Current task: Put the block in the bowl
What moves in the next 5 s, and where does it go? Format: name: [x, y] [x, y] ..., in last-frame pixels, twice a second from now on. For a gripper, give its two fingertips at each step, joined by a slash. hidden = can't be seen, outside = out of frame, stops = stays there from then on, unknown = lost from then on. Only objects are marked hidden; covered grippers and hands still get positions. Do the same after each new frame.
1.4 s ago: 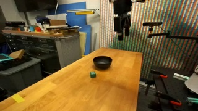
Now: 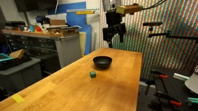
green block: [93, 74] [93, 74] [93, 74] [93, 74] [93, 74] [91, 73] [90, 68] [96, 59] [103, 57] [107, 60] [107, 60]
gripper: [121, 42]/[111, 48] [112, 52]/[99, 56] [104, 62]/[92, 64] [98, 67]/[86, 70] [97, 72]/[86, 75] [94, 74]/[89, 76] [91, 68]/[86, 69] [96, 56]/[90, 56] [107, 58]/[102, 58] [110, 61]/[105, 61] [109, 59]/[104, 59]

